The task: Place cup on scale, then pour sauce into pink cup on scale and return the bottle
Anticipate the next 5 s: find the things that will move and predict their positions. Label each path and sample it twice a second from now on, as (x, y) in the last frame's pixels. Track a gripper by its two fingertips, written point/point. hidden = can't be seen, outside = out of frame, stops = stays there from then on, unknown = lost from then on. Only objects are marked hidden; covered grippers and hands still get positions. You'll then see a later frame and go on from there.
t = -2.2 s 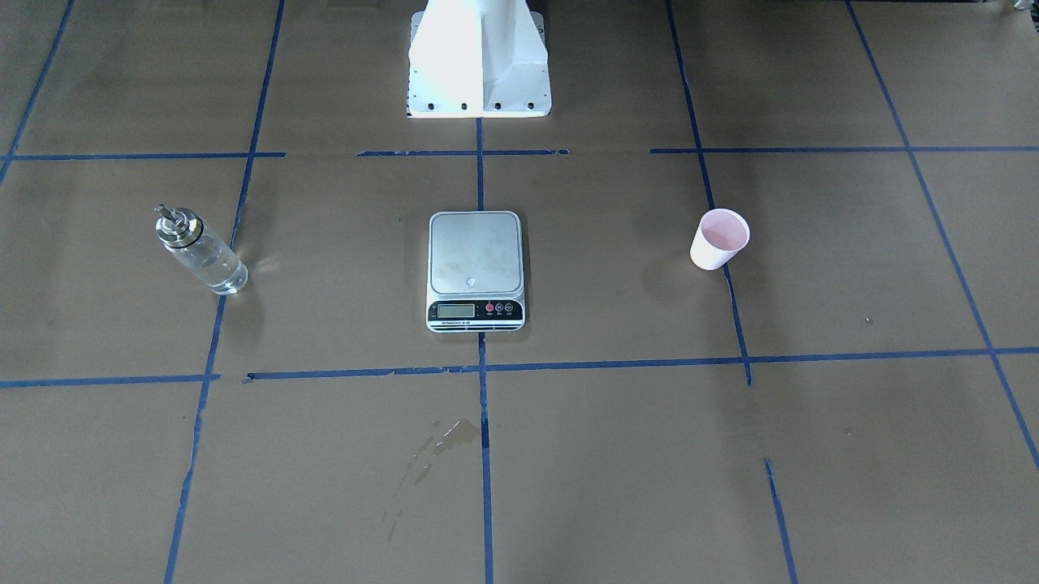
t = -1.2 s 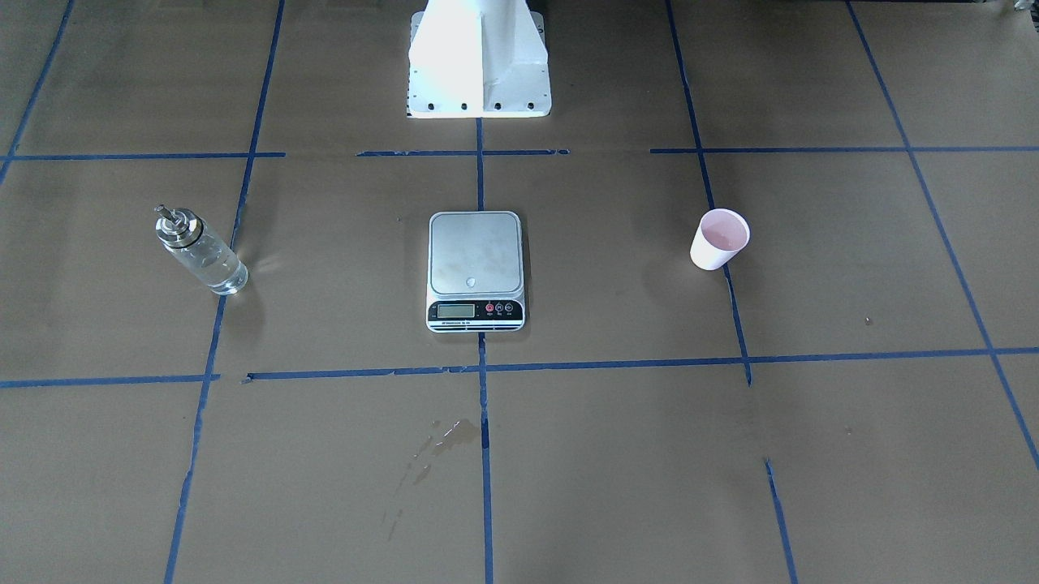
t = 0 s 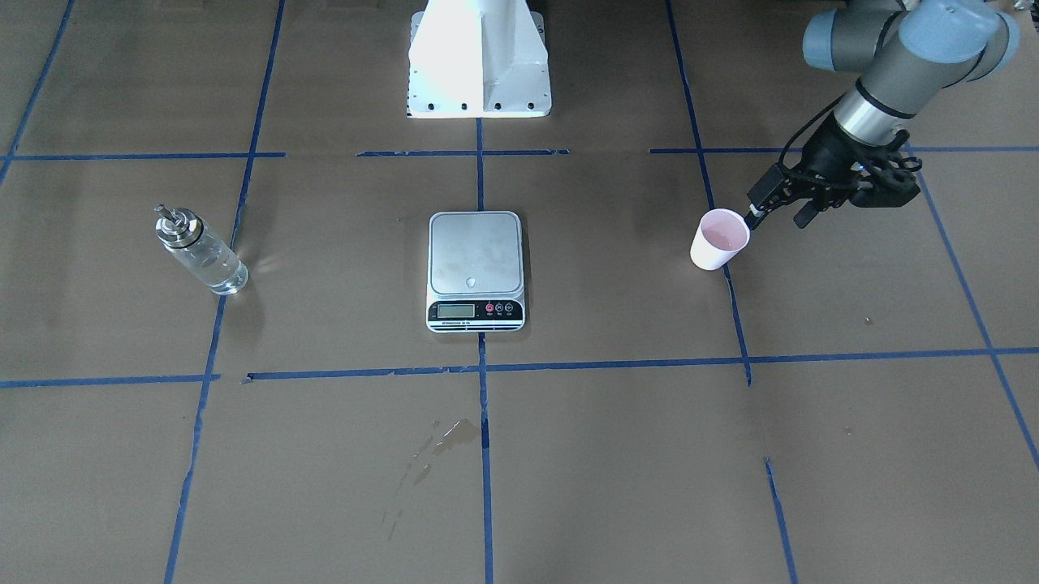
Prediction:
pink cup: (719, 238) (719, 238) (719, 238) (719, 238) (719, 238) (713, 236) (662, 232) (581, 227) (499, 221) (469, 221) (470, 224)
robot's left gripper: (806, 233)/(758, 233) (785, 236)/(738, 241) (784, 241)/(737, 246) (774, 240)/(729, 245) (757, 240)/(729, 243) (733, 238)/(731, 239) (668, 222)/(667, 222) (556, 220)/(555, 220) (497, 210)/(496, 210) (492, 214)/(490, 214) (493, 218)/(491, 219)

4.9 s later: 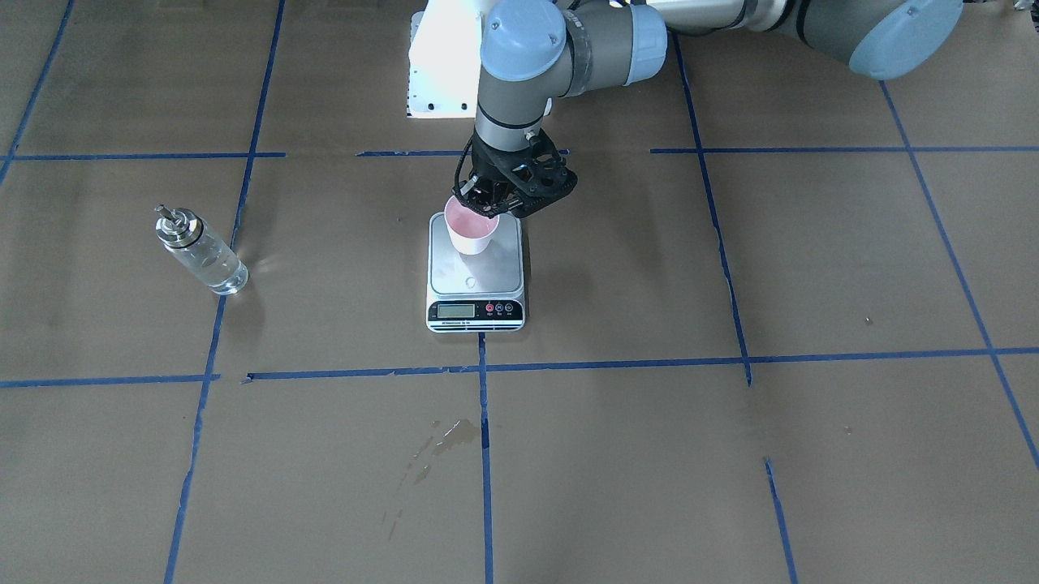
robot's left gripper: (493, 218)/(492, 218) (502, 217)/(482, 227) (508, 203)/(467, 220) (516, 185)/(461, 202) (570, 205)/(510, 219) (613, 217)/(551, 230) (710, 235)/(645, 243) (850, 250)/(778, 251) (959, 258)/(879, 256) (975, 259)/(894, 257) (976, 259)/(894, 256)
robot's right gripper: outside outside outside outside (4, 133)/outside (138, 126)/(77, 124) (199, 155)/(138, 151) (213, 204)/(151, 197) (234, 235)/(172, 227) (238, 254)/(176, 245) (240, 266)/(180, 257)

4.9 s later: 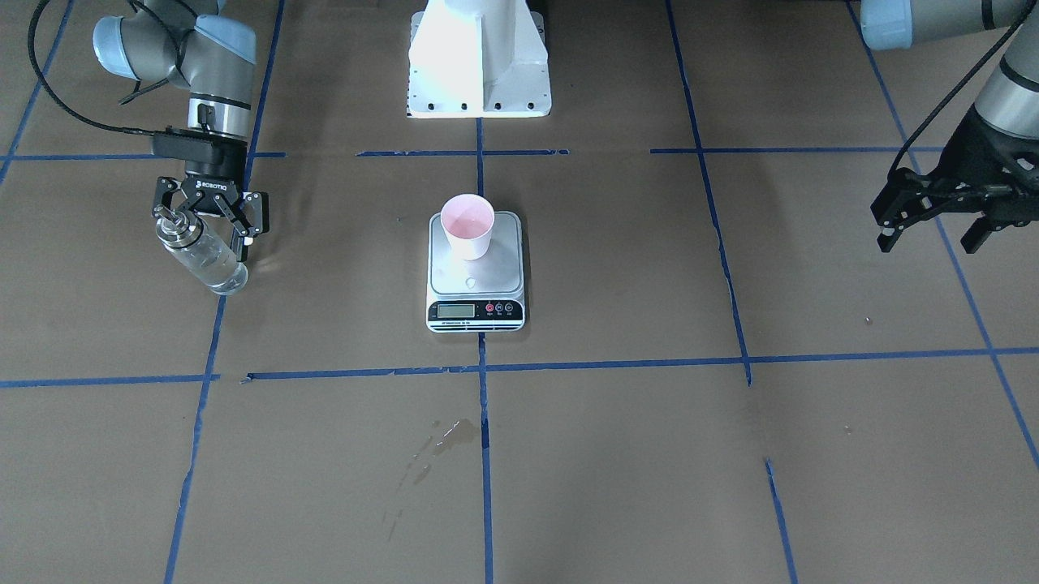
clear bottle with metal spout: (203, 251) (206, 248) (215, 242) (264, 218) (308, 208) (344, 204) (345, 212) (347, 219) stops
robot's left gripper: (975, 259)/(894, 257) (975, 259)/(894, 257) (976, 259)/(894, 257) (994, 255)/(912, 253) outside/(975, 243) outside/(1021, 249) outside/(1032, 252) stops
robot's right gripper: (238, 263)/(177, 253) (241, 271)/(185, 262) (245, 257)/(200, 254) (283, 240)/(233, 240) (338, 227)/(289, 227) (357, 230)/(318, 224) (354, 234)/(329, 222) (340, 239)/(330, 226) (329, 247)/(328, 231) (324, 246)/(331, 230) (332, 245)/(332, 228)

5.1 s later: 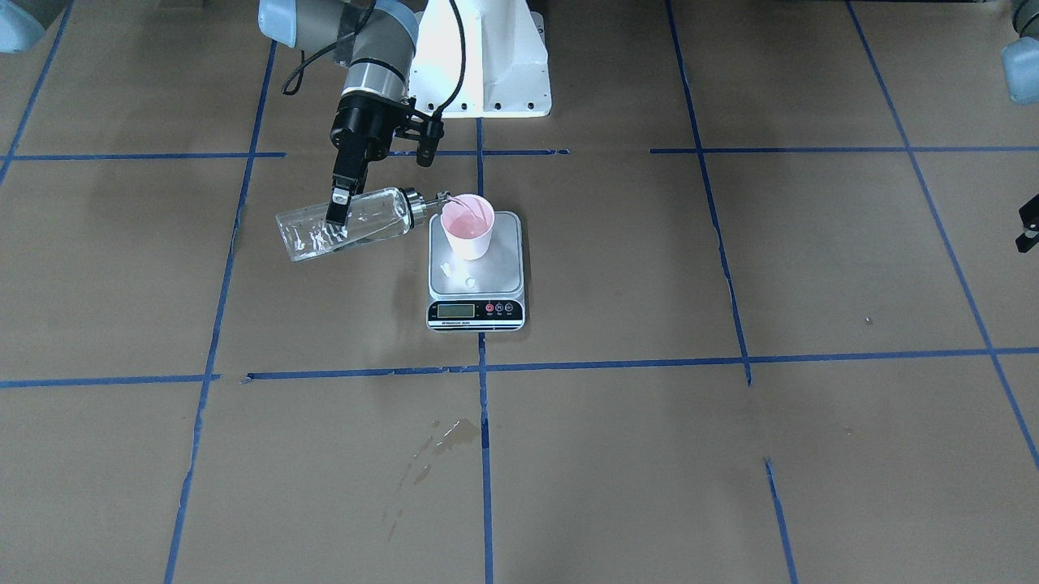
clear bottle with metal spout: (351, 222) (354, 219) (350, 211) (345, 203) (288, 226) (237, 249) (221, 256) (204, 262) stops
robot's right gripper: (336, 244)/(332, 228) (346, 242)/(327, 227) (371, 225)/(337, 215) (368, 223)/(323, 221) (323, 249)/(273, 249) (264, 272)/(215, 269) (244, 277)/(198, 271) (226, 283)/(183, 274) stops

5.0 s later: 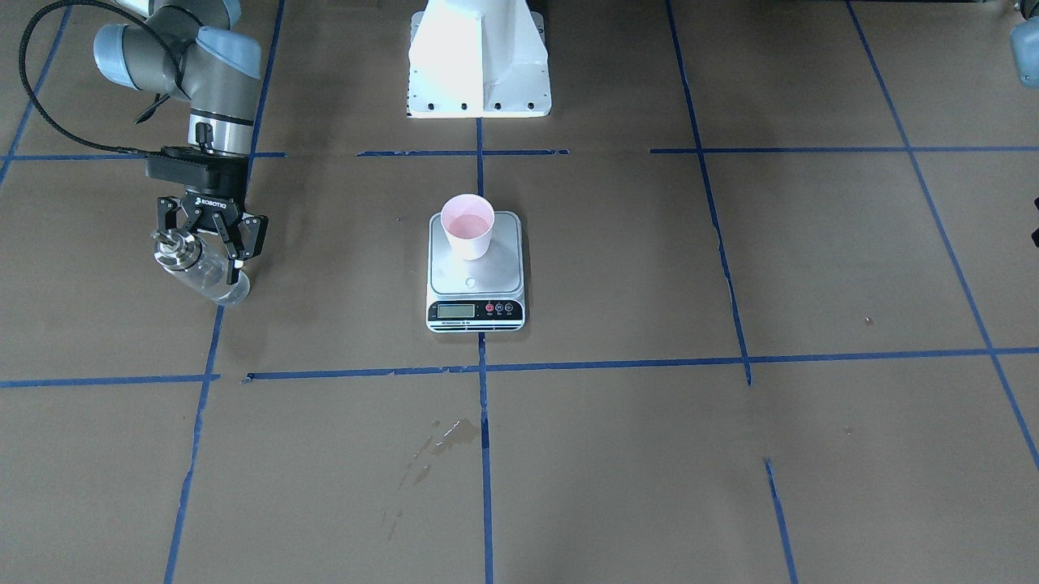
robot's right gripper: (231, 284)/(182, 274) (246, 264)/(186, 254) (248, 224)/(189, 216) (259, 149)/(198, 140) (207, 113)/(138, 110) (18, 151)/outside outside outside outside outside outside

